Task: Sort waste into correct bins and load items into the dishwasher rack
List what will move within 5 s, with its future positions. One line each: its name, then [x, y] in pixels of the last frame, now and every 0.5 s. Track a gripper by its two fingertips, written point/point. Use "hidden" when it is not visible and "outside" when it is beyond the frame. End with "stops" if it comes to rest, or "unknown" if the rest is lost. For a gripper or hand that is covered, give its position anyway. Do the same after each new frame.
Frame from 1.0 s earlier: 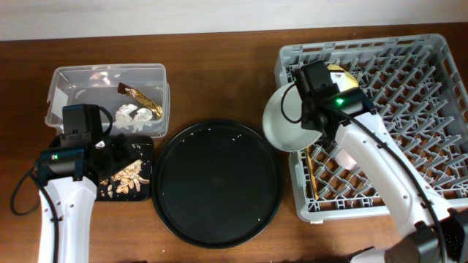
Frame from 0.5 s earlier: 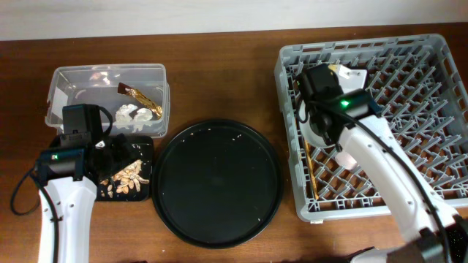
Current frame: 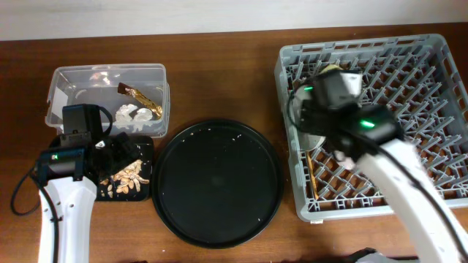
robot's left gripper: [96, 176]/[130, 152] [121, 190]/[158, 180] [117, 182]/[158, 177] [118, 182]/[158, 177] [118, 182]/[158, 177] [118, 182]/[158, 177] [125, 169]/[165, 171] [130, 165]/[169, 170] stops
robot's right gripper: [313, 113]/[355, 118] [332, 150]/[372, 150] [337, 171]/[379, 170] [324, 163]/[364, 155] [322, 161]/[360, 157] stops

